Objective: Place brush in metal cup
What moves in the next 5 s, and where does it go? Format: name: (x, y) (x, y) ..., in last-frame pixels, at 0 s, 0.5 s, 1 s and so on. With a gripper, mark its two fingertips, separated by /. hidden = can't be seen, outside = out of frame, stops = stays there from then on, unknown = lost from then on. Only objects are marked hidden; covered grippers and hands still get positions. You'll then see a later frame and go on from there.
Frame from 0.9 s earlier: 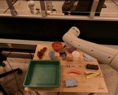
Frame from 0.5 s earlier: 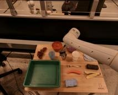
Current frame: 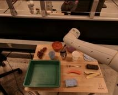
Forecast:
brush: (63, 50) (65, 50) (65, 50) (65, 50) (65, 50) (65, 50) (65, 50) (64, 50) (64, 50) (64, 52) (63, 54)
metal cup: (63, 56) (64, 56) (64, 56) (64, 56) (64, 56) (64, 56) (64, 56) (64, 56) (64, 56) (63, 57) (62, 58)
robot's right gripper: (67, 45)/(66, 44) (68, 45)/(68, 44) (69, 45)/(68, 44) (68, 45)/(67, 44) (68, 45)/(68, 45) (68, 46)/(68, 45) (68, 46)/(67, 45) (67, 46)/(67, 45) (67, 46)/(67, 45) (67, 47)/(66, 44) (66, 49)/(66, 48)

